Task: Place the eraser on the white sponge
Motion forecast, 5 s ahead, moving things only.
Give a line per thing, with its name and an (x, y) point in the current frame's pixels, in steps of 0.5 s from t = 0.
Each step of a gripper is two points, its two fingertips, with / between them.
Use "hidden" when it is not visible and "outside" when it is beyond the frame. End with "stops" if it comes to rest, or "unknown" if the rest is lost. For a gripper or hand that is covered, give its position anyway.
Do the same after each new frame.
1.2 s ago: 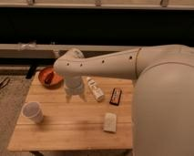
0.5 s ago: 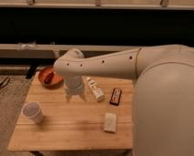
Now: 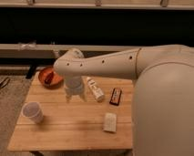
black eraser with orange label: (116, 97) (116, 97) (116, 97) (116, 97) (116, 97) (116, 97) (116, 97) (116, 97) (115, 98) (110, 103) (107, 115)
robot's right gripper: (68, 102)/(87, 100) (68, 102)/(87, 100) (68, 102)/(87, 100) (78, 100)/(96, 99) (99, 97)/(115, 99) (105, 94)/(120, 96) (108, 93)/(123, 96) (111, 96)/(121, 98) (114, 98)/(115, 98) (109, 102)/(111, 102) (106, 114)/(108, 114)

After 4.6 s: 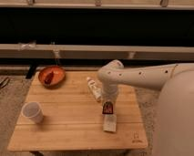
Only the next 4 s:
black eraser with orange label: (109, 105) (107, 117) (108, 122) (111, 124) (111, 122) (111, 121) stops
robot's right gripper: (108, 104)/(109, 104) (106, 116)/(108, 116) (108, 123)/(109, 123) (112, 123)/(113, 124) (111, 121)/(113, 121) (109, 119)/(115, 120) (103, 118)/(121, 121) (101, 116)/(122, 120) (101, 111)/(122, 115)

